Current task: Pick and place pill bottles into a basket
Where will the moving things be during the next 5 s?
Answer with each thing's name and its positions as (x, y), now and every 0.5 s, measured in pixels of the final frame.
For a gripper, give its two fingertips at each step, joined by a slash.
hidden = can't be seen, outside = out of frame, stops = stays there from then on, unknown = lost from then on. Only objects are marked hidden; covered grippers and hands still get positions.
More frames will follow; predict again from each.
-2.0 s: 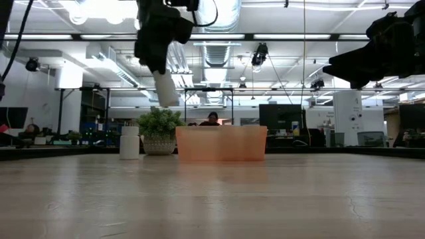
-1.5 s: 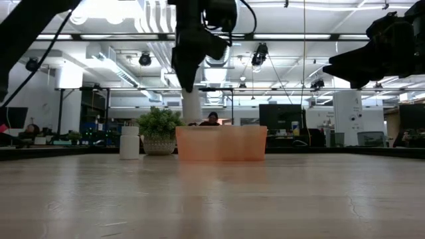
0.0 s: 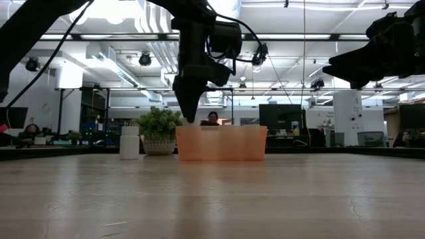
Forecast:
robot's left gripper: (189, 119)/(190, 119) (184, 127)/(185, 127) (187, 127)/(188, 127) (185, 109)/(187, 107) (165, 104)/(169, 105) (176, 107)/(179, 109) (180, 111)/(184, 111) (172, 115)/(176, 117) (167, 115)/(172, 116) (165, 115)/(172, 116) (154, 113)/(167, 116)

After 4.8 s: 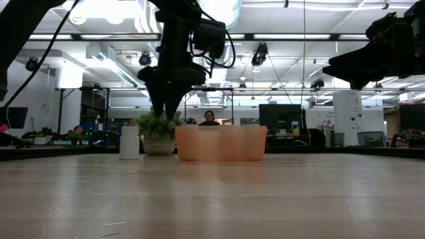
robot's left gripper: (161, 114)/(169, 116) (158, 114)/(174, 117) (165, 114)/(178, 117) (161, 109)/(170, 108) (151, 89)/(164, 88) (132, 110)/(145, 111) (128, 119)/(141, 121) (124, 127)/(137, 129) (127, 127)/(140, 129) (128, 128)/(140, 130) (128, 130)/(135, 131)

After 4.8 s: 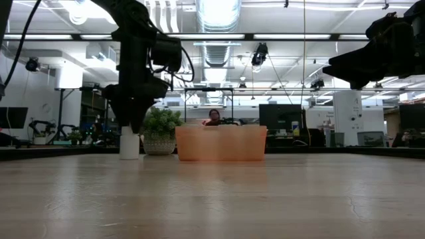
white pill bottle: (129, 143) (141, 126) (152, 110) (178, 98) (188, 105) (188, 124) (189, 140) (191, 137) (192, 139) (192, 141) (193, 142)
robot's left gripper: (129, 129)/(138, 130) (128, 129)/(133, 130) (147, 101)/(152, 98) (169, 82)/(175, 77) (185, 95)/(190, 93) (186, 119)/(191, 119) (186, 127)/(191, 128) (186, 122)/(194, 123) (200, 81)/(206, 84) (234, 73)/(239, 72) (223, 60)/(221, 54)

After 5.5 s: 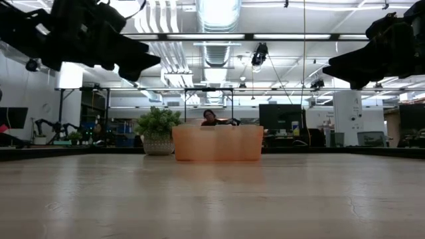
robot's left gripper: (160, 53)/(150, 44) (151, 56)/(143, 46) (133, 45)/(125, 36) (113, 45)/(100, 36) (106, 43)/(93, 34) (106, 59)/(93, 53) (110, 77)/(98, 73) (112, 82)/(100, 78) stops

